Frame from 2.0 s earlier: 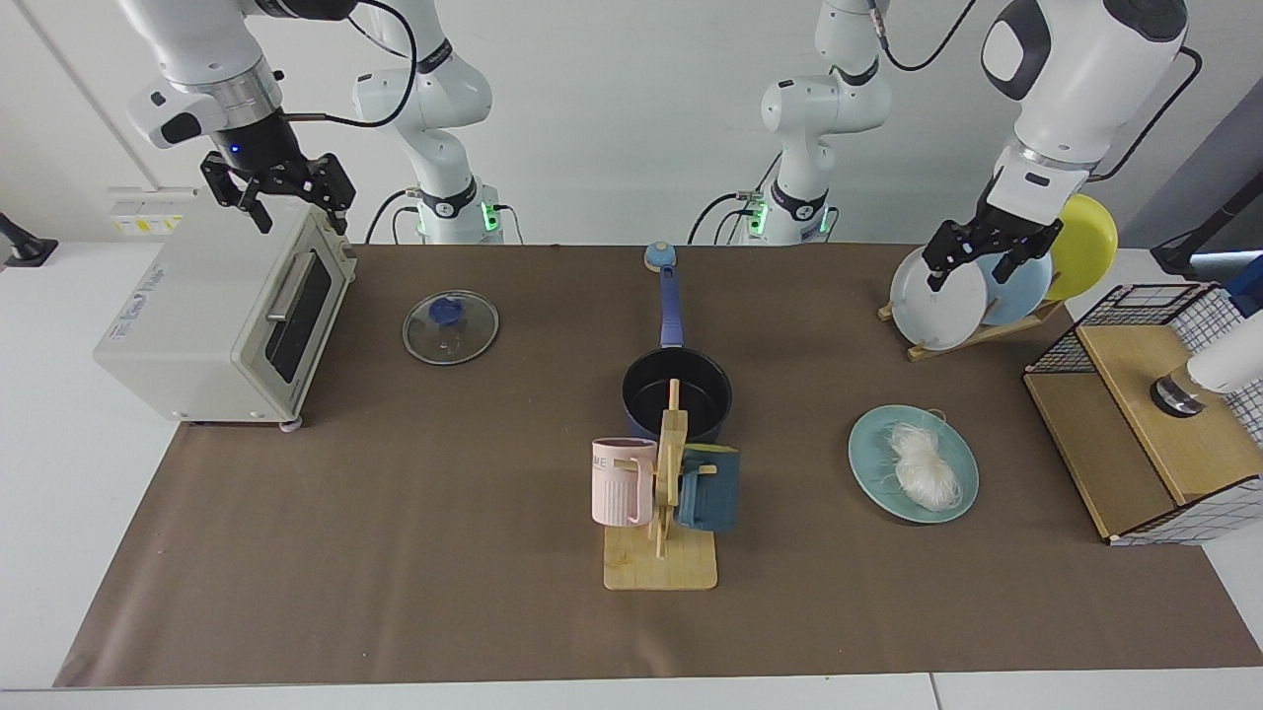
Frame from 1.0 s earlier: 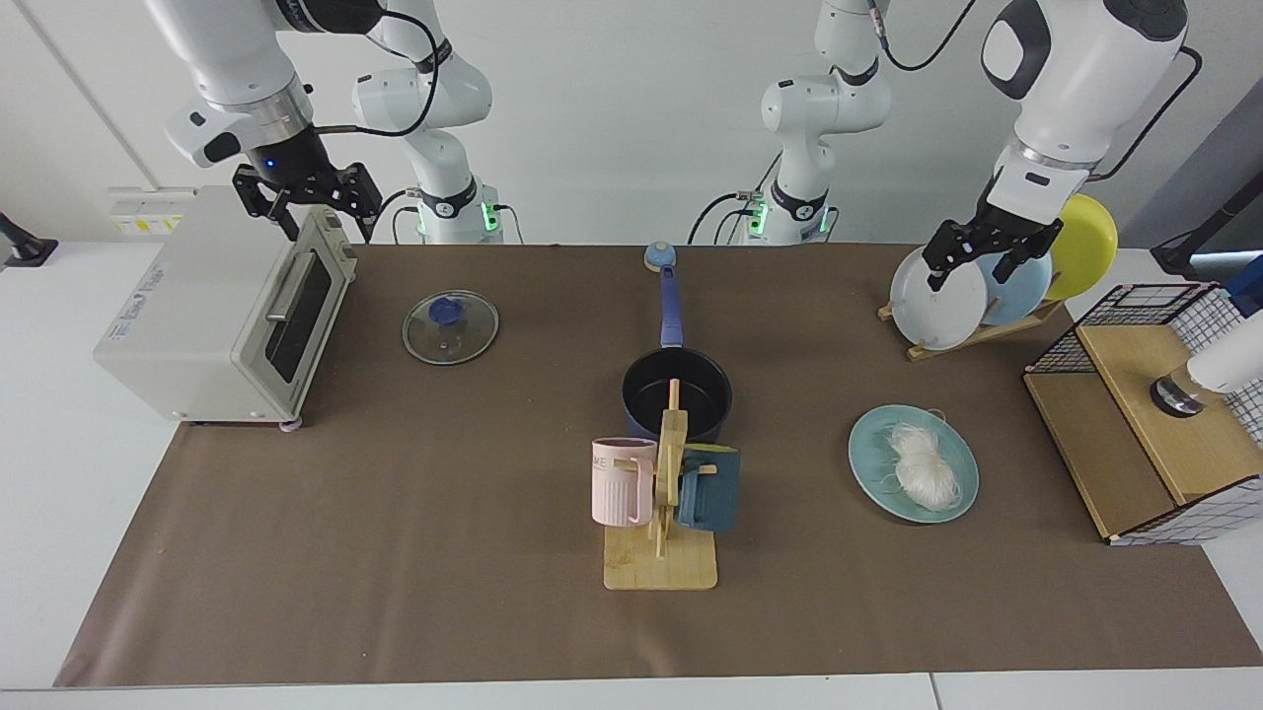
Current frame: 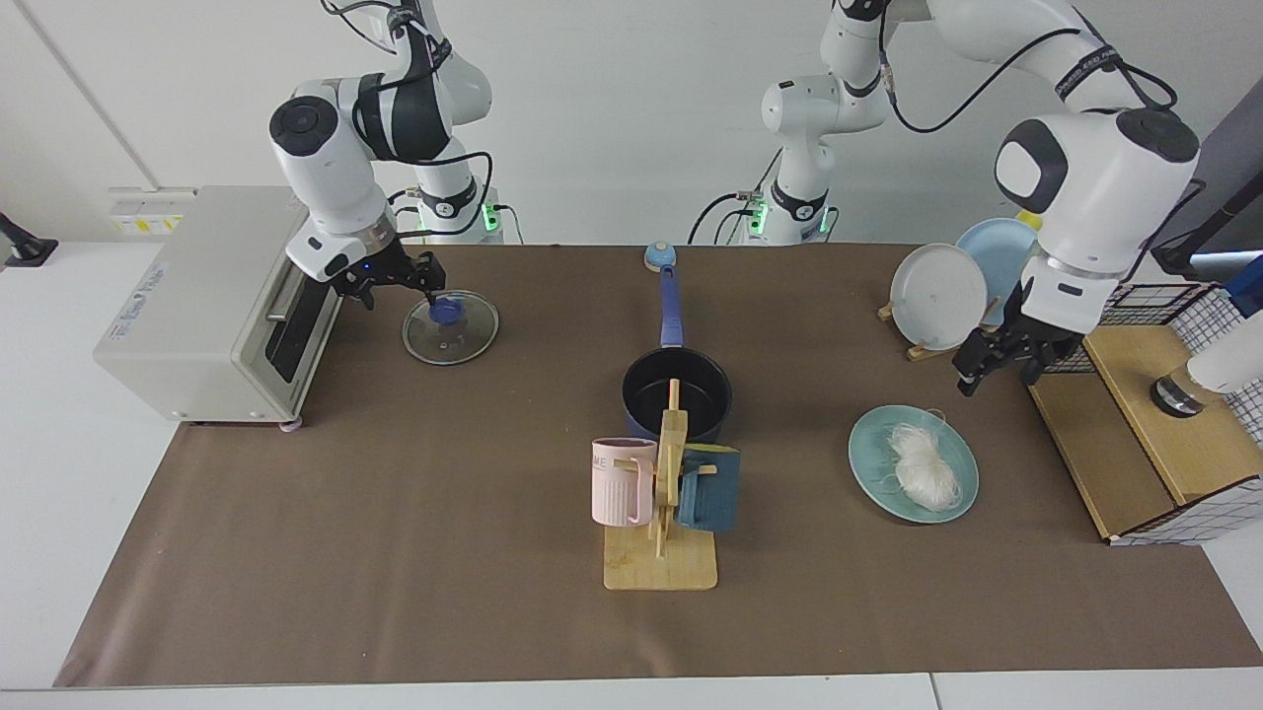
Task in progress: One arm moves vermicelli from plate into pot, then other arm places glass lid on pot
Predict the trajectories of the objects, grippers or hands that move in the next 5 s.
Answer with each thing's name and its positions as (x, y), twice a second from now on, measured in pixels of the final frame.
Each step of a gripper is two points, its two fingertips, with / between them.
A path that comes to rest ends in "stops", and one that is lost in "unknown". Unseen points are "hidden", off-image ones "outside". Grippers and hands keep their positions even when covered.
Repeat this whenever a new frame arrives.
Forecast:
glass lid with blue knob: (450, 327) (450, 327) (450, 327) (450, 327) (450, 327) (451, 322) (439, 311) (411, 308) (402, 321) stops
white vermicelli bundle: (922, 465) (922, 465) (922, 465) (922, 465) (923, 464) (921, 438) (871, 371) (735, 346) (687, 368) (674, 389) (670, 394)
robot's left gripper: (966, 388)/(1024, 378) (926, 457)/(978, 445) (914, 480)/(967, 468) (902, 491)/(952, 478) (897, 490)/(944, 478) (909, 467)/(936, 460) (861, 388)/(889, 382) (707, 353)/(735, 349) (669, 372)/(695, 370) (650, 395)/(676, 393) (650, 403)/(671, 402)
robot's right gripper: (375, 306)/(432, 302) (396, 324)/(450, 319) (409, 331)/(460, 326) (419, 329)/(468, 323) (425, 326)/(472, 320) (447, 324)/(470, 322) (431, 314)/(456, 311) (399, 310)/(427, 306) (393, 323)/(421, 319) stops

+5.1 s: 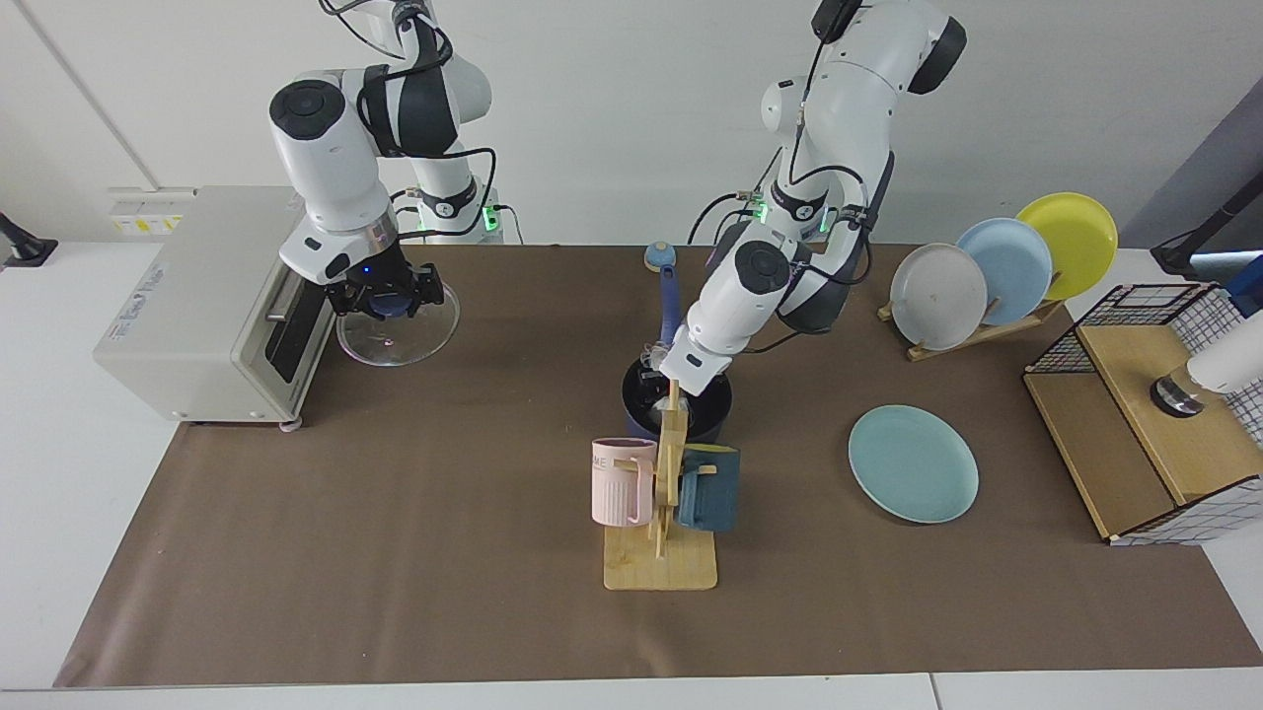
glass lid with blue knob: (397, 321) (404, 322) (467, 324) (607, 324) (659, 355) (677, 380) stops
robot's left gripper: (650, 406)/(672, 404) (673, 403)/(723, 397) (796, 330)/(855, 321) (928, 275)/(992, 273) stops
robot's right gripper: (386, 324)/(415, 320) (387, 324)/(416, 321) (453, 326)/(481, 322) (591, 321)/(617, 320) (665, 358)/(690, 360) (666, 380)/(691, 382) (663, 388)/(689, 390) (664, 393)/(690, 395) (665, 392)/(690, 395) (651, 391)/(696, 396) (644, 384)/(701, 390)

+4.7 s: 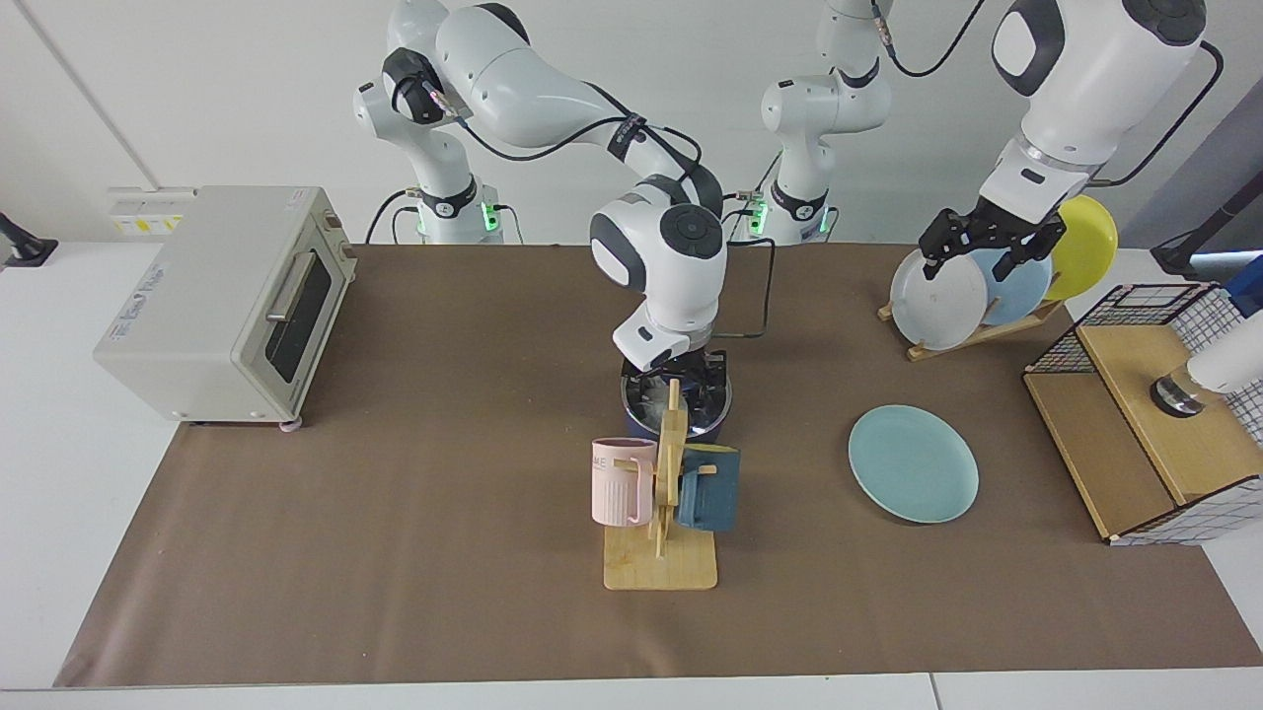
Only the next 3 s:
robot's left gripper: (931, 275)/(995, 276) (931, 275)/(995, 276) (937, 279)/(1002, 279) (942, 298)/(1008, 298) (938, 289)/(1004, 289) stops
robot's right gripper: (644, 389)/(700, 395) (643, 371)/(702, 377) (596, 322)/(660, 323) (460, 310)/(524, 310) (309, 302)/(377, 296) (267, 288)/(337, 286) (241, 242)/(311, 241)

